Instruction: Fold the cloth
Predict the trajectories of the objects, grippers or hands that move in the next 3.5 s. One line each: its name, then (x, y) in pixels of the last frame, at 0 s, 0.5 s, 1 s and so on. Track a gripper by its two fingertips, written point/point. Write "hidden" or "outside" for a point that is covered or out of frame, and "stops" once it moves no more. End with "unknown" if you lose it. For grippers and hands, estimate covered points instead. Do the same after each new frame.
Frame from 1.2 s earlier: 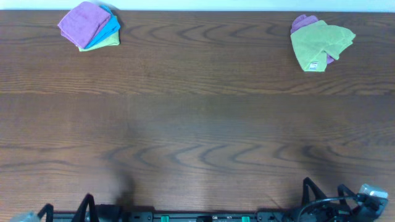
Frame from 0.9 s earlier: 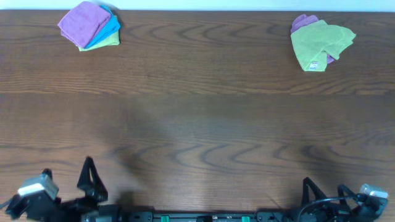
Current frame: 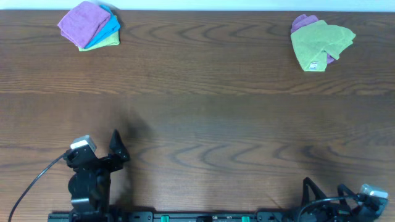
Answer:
robot's left gripper: (90, 139)/(118, 132) (92, 138)/(124, 136) stops
robot's right gripper: (307, 179)/(339, 186) (307, 179)/(339, 186) (307, 179)/(339, 186) (309, 178)/(341, 186) (312, 149)/(352, 159) (304, 149)/(340, 159) (291, 153)/(325, 158) (278, 155)/(311, 153)

